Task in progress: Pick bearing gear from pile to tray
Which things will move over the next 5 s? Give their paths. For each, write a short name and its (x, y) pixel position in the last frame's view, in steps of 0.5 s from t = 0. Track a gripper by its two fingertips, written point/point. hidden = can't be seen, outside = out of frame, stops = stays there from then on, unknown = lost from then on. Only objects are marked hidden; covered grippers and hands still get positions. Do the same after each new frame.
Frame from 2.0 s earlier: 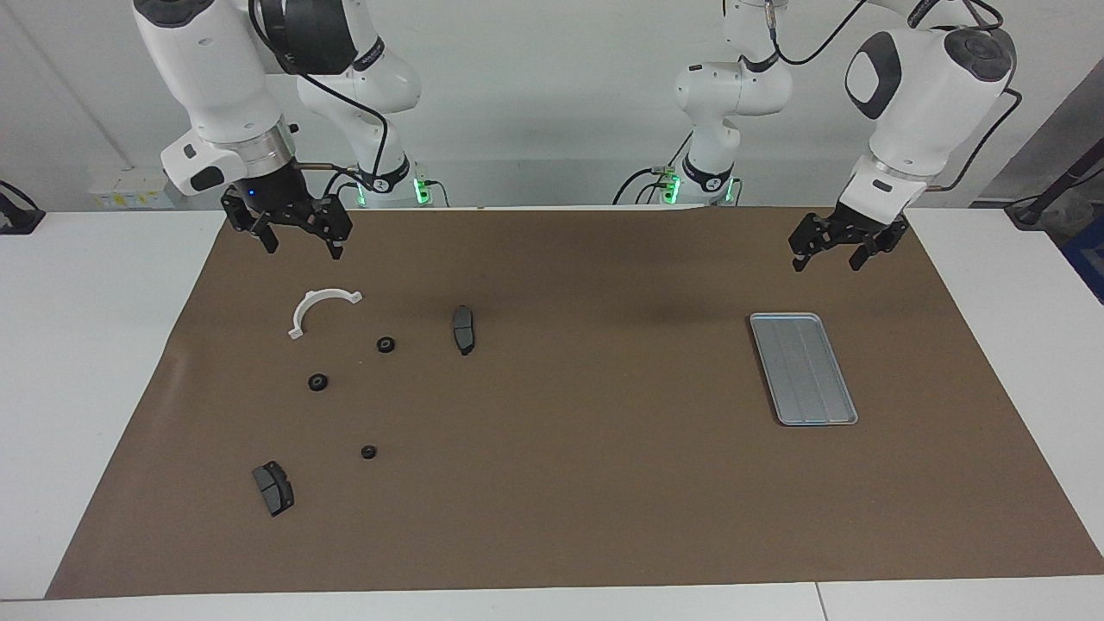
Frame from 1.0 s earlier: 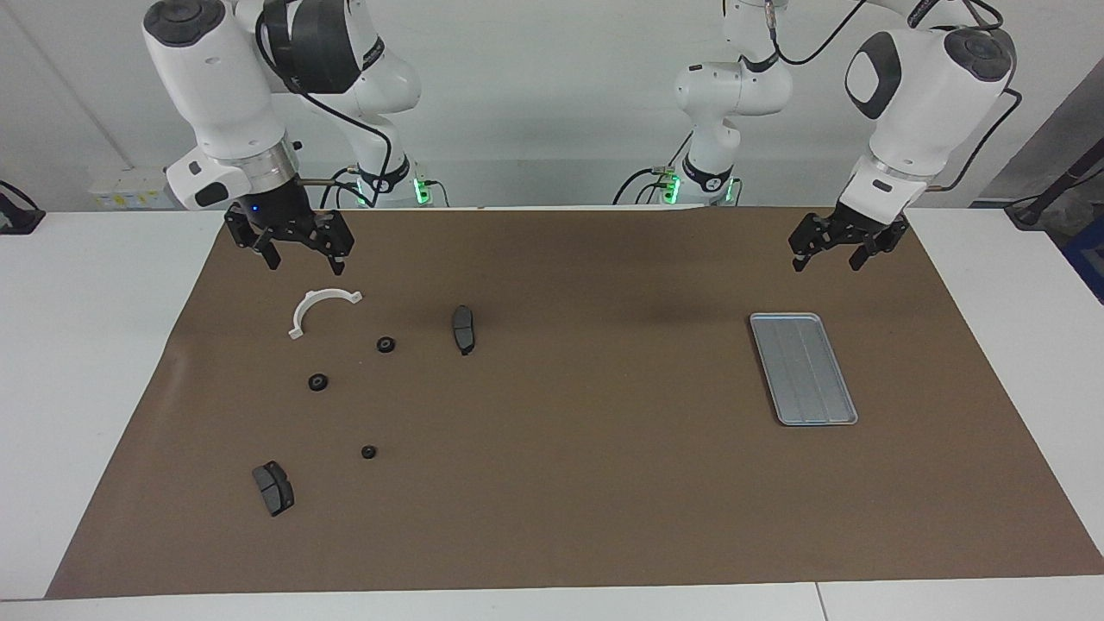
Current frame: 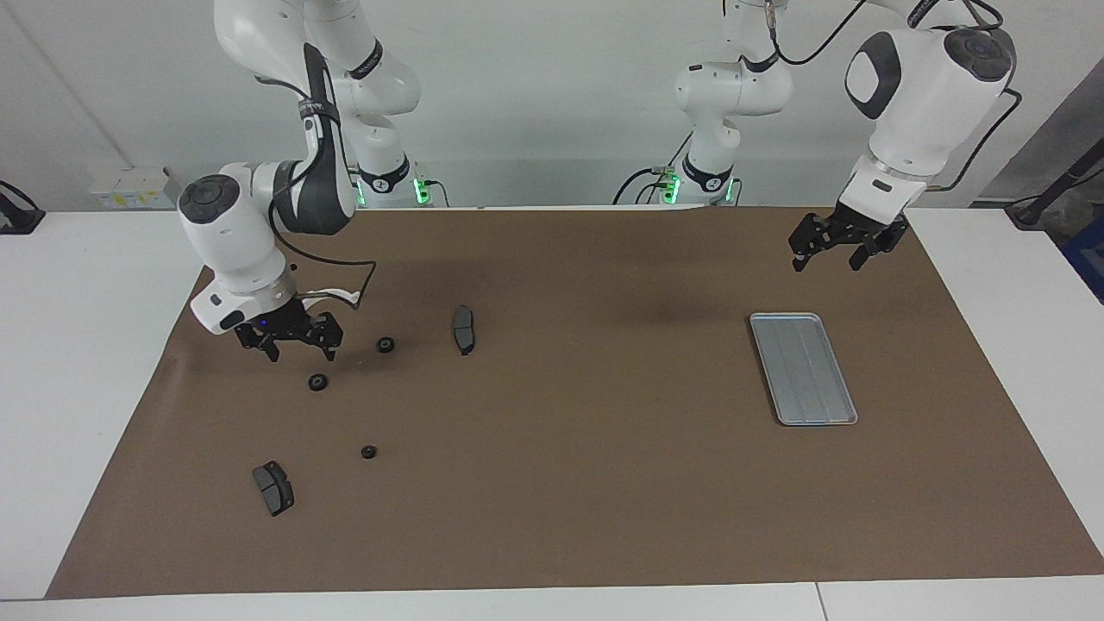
black bearing gear: (317, 381) (317, 381) (317, 381) (317, 381) (323, 381) (338, 380) (381, 374) (466, 362) (541, 360) (586, 365) (587, 367)
robot's left gripper: (802, 267)/(854, 265) (802, 267)/(854, 265) (802, 267)/(854, 265) (802, 267)/(854, 265) (802, 267)/(854, 265) (802, 267)/(854, 265) (801, 267)/(854, 265) (800, 267)/(853, 265) (800, 267)/(852, 265) (801, 271)/(854, 269) (749, 289)/(801, 286)
robot's right gripper: (278, 358)/(330, 358) (286, 381)/(335, 379) (291, 387)/(339, 385) (292, 386)/(334, 384) (304, 385)/(327, 384) (313, 387)/(331, 385) (373, 380)/(392, 379) (458, 362)/(477, 363) (546, 358)/(563, 360) (583, 365)/(600, 368) (567, 362)/(608, 369)

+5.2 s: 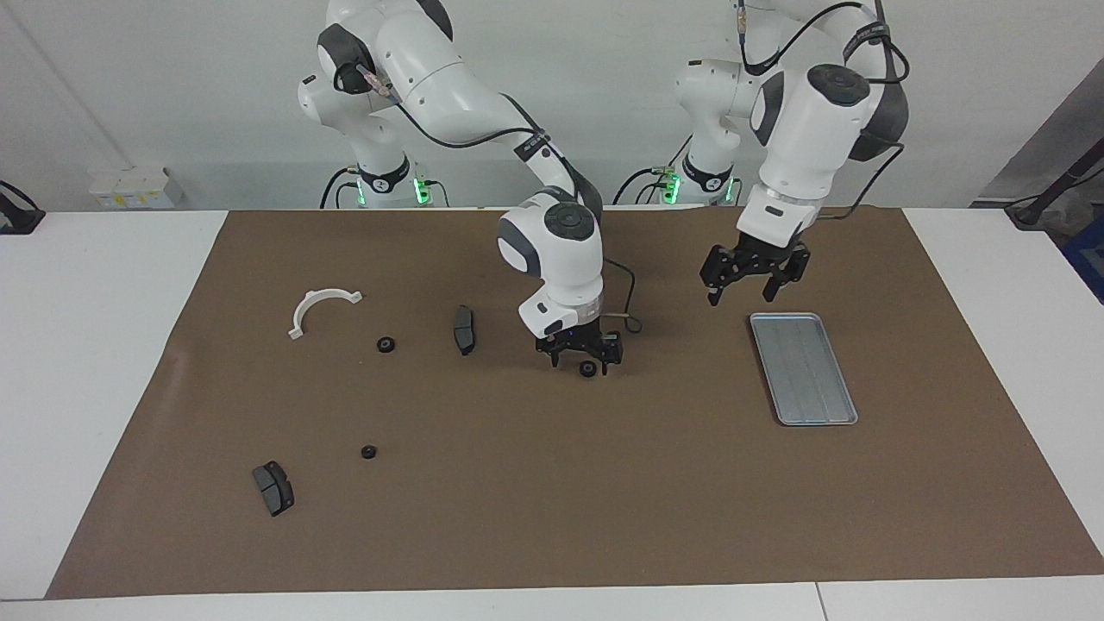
black bearing gear: (588, 367) (588, 367) (588, 367) (588, 367) (588, 367) (588, 367) (607, 377) (689, 399) (793, 411) (823, 401) (823, 398)
black bearing gear: (385, 345) (385, 345) (385, 345) (385, 345) (385, 345) (385, 345) (385, 345) (385, 345) (385, 345) (393, 347) (427, 350)
robot's left gripper: (714, 304)/(765, 300) (642, 344)/(690, 339) (581, 377)/(627, 372) (570, 376)/(615, 373) (564, 369)/(604, 367) (573, 366)/(595, 365) (579, 366)/(595, 365) (683, 404)/(699, 400) (792, 406)/(808, 404) (817, 392)/(836, 393) (804, 392)/(843, 394)
robot's right gripper: (556, 366)/(602, 373) (469, 366)/(517, 371) (383, 358)/(433, 360) (352, 357)/(400, 357) (359, 351)/(405, 351) (362, 347)/(407, 347) (362, 347)/(408, 347) (363, 347)/(408, 347) (368, 348)/(404, 348) (380, 349)/(397, 349) (415, 353)/(432, 353)

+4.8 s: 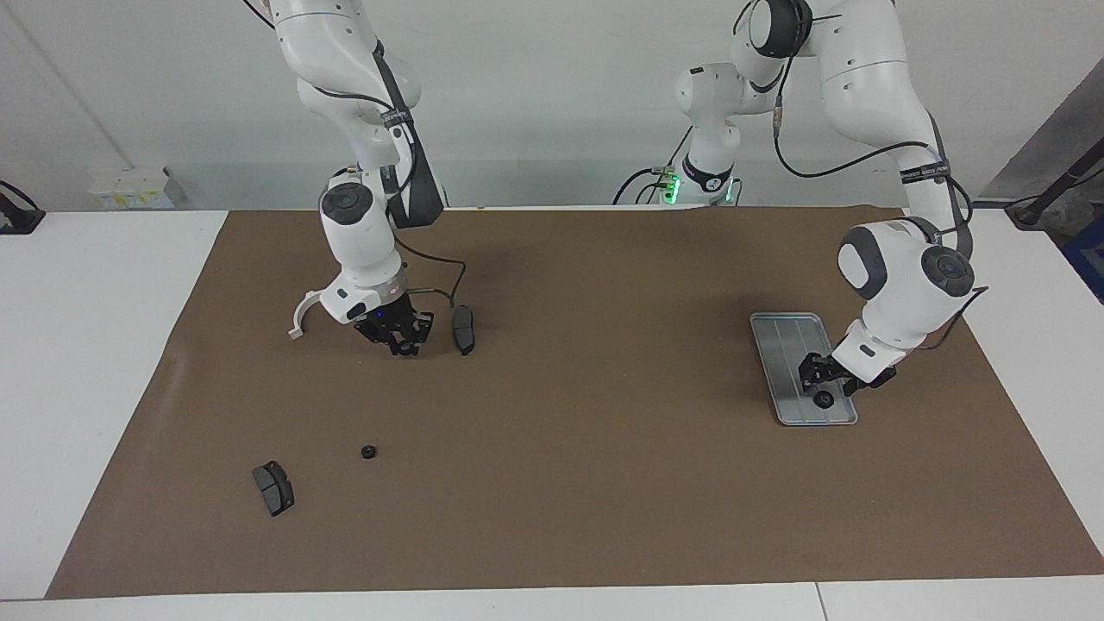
black bearing gear: (404, 348) (471, 351) (552, 361) (579, 369) (581, 372) (580, 374) (580, 374) (580, 374) (580, 374) (580, 374) (590, 378)
robot's left gripper: (810, 390)/(846, 392) (769, 394)/(811, 394) (723, 391)/(770, 388) (705, 395)/(750, 388) (696, 407)/(737, 394) (615, 403)/(656, 395) (578, 402)/(619, 399) (569, 386)/(604, 386) (566, 378)/(593, 378) stops
robot's right gripper: (397, 352)/(413, 352) (461, 354)/(479, 355) (545, 366)/(563, 368) (574, 373)/(591, 375) (549, 375)/(595, 382) (482, 401)/(532, 407) (390, 429)/(443, 430) (336, 441)/(390, 440) (335, 445)/(386, 445) (339, 447)/(386, 447) (347, 452)/(383, 451)

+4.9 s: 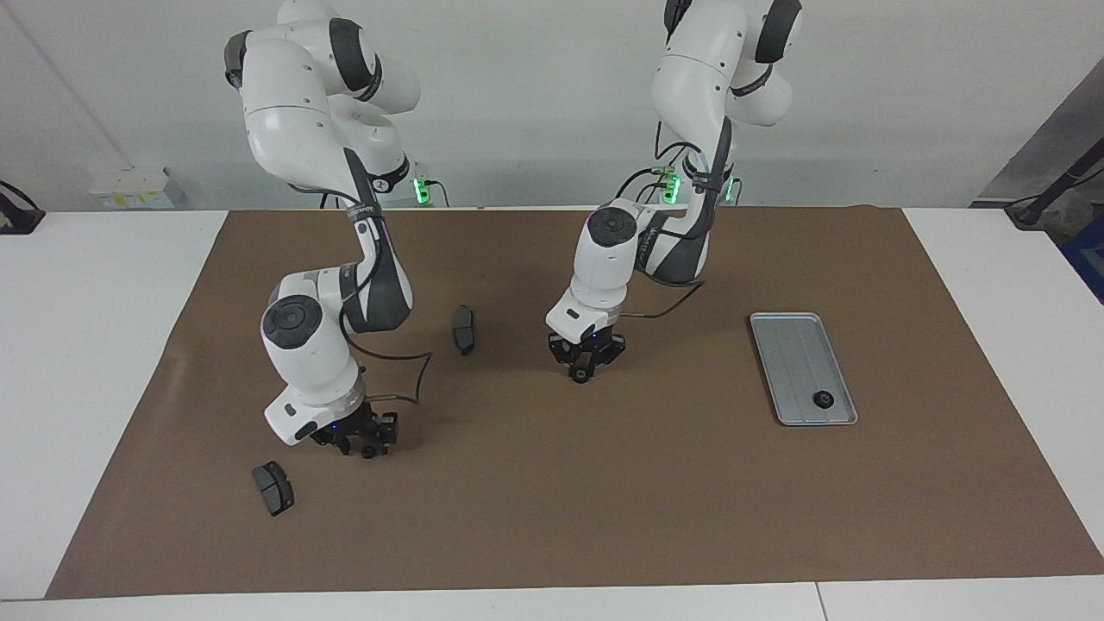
black bearing gear: (580, 374) (629, 390) (718, 402) (789, 372) (782, 354) stops
small black bearing gear: (367, 452) (367, 452) (372, 451) (451, 413) (531, 377) (573, 363) stops
robot's left gripper: (571, 374)/(587, 374) (583, 379)/(601, 378) (712, 404)/(730, 402) (793, 371)/(811, 373) (781, 349)/(801, 353) (771, 357)/(806, 360) (697, 383)/(731, 379) (624, 399)/(653, 396) (568, 388)/(597, 387) (567, 372)/(590, 372) (567, 369)/(586, 369)
robot's right gripper: (347, 450)/(383, 450) (352, 454)/(379, 454) (365, 455)/(378, 455) (437, 415)/(450, 416) (526, 378)/(538, 380) (568, 364)/(580, 366) (553, 362)/(588, 367) (472, 357)/(523, 361) (388, 343)/(444, 346) (317, 307)/(377, 312) (288, 276)/(351, 280)

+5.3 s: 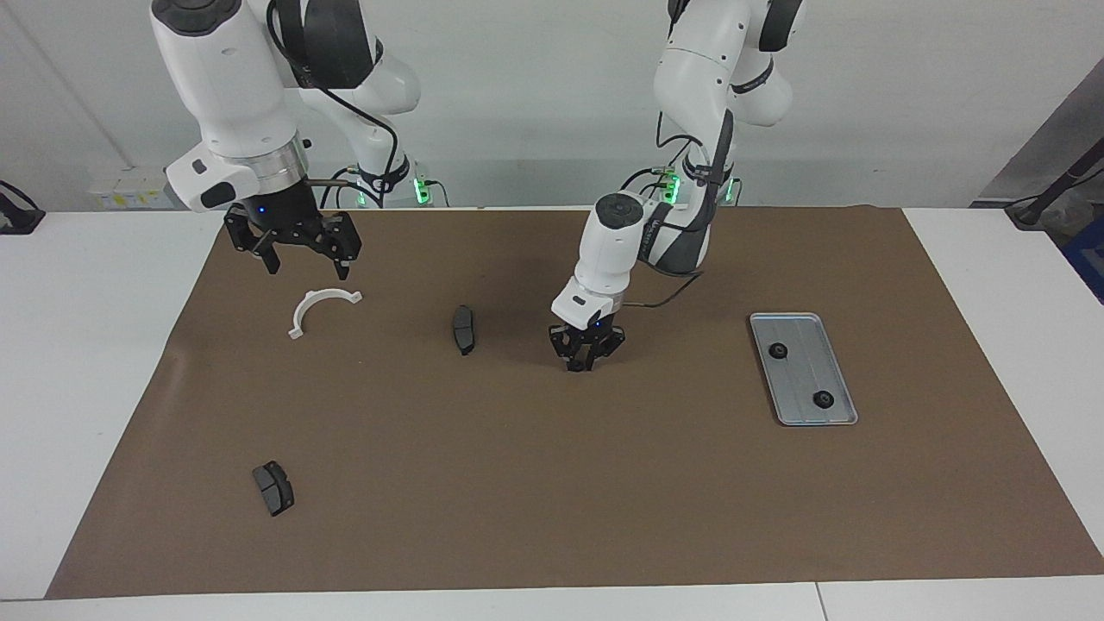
small black bearing gear: (576, 366) (576, 366) (584, 368) (618, 375) (723, 365) (817, 355) stops
robot's left gripper: (568, 369)/(586, 369) (571, 369)/(585, 369) (572, 369)/(584, 369) (608, 382)/(620, 381) (749, 387)/(762, 385) (820, 353)/(832, 355) (805, 339)/(838, 345) (810, 323)/(861, 326) (825, 254)/(879, 254) (831, 237)/(888, 237) (824, 265)/(882, 264)
robot's right gripper: (278, 269)/(342, 274) (277, 265)/(342, 269) (263, 241)/(328, 245) (255, 239)/(319, 241) (266, 242)/(328, 243) stops

